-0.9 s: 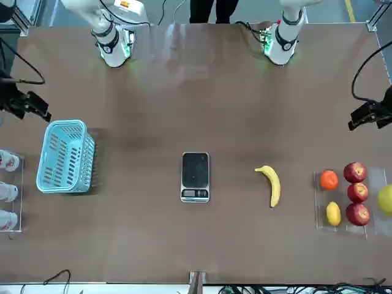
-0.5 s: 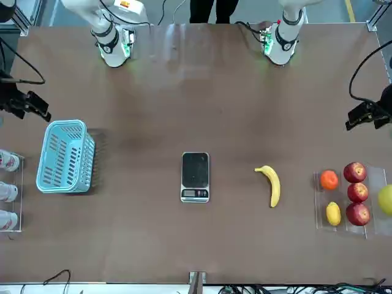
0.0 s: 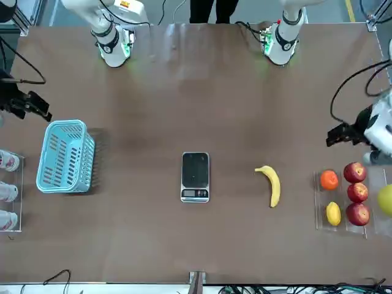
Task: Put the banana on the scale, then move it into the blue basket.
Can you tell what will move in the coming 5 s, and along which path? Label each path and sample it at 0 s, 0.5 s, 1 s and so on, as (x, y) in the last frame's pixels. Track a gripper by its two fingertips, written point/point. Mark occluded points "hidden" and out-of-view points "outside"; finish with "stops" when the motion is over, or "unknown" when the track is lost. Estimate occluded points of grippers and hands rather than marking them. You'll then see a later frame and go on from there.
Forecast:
yellow banana: (272, 183) (272, 183) (272, 183) (272, 183) (272, 183) (269, 188) (233, 178) (203, 169) (197, 170) stops
left gripper: (50, 121)/(51, 115) (50, 121)/(52, 115) (50, 121)/(52, 115) (50, 121)/(52, 115) (50, 121)/(52, 115) (51, 122)/(53, 115) (52, 124)/(54, 117) (53, 127)/(54, 120) (53, 130)/(55, 123) (57, 134)/(59, 128) (90, 156)/(94, 149)
right gripper: (327, 140)/(328, 146) (293, 167)/(295, 174) (280, 187)/(282, 194) (265, 186)/(279, 186) (269, 184)/(280, 185) (267, 188)/(276, 189) (229, 177)/(239, 179) (199, 168)/(210, 170) (194, 168)/(205, 170) (197, 168)/(208, 171) (229, 167)/(236, 171)

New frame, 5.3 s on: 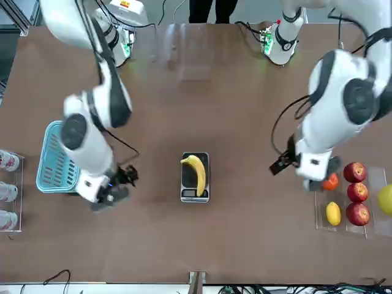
yellow banana: (197, 172) (197, 172) (197, 172) (197, 172) (198, 172) (199, 170) (182, 176) (165, 182) (100, 170) (57, 149) hidden
left gripper: (132, 185)/(137, 177) (163, 179)/(171, 174) (193, 174)/(206, 171) (193, 175)/(206, 172) (195, 174)/(205, 172) (197, 173)/(206, 170) (181, 178)/(191, 175) (165, 183)/(175, 180) (99, 171)/(108, 168) (56, 153)/(64, 149) (53, 150)/(59, 145)
right gripper: (270, 168)/(274, 175) (298, 138)/(300, 145) (325, 108)/(326, 115) (326, 110)/(327, 117) (324, 111)/(325, 118) (320, 112)/(321, 119) stops

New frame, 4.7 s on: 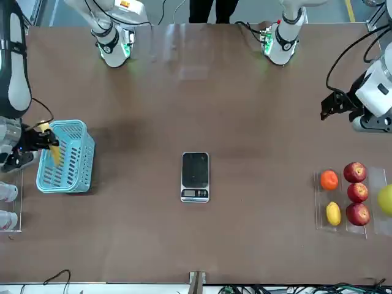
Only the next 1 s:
left gripper: (50, 147)/(58, 143) (55, 151)/(60, 146) (60, 156)/(62, 149)

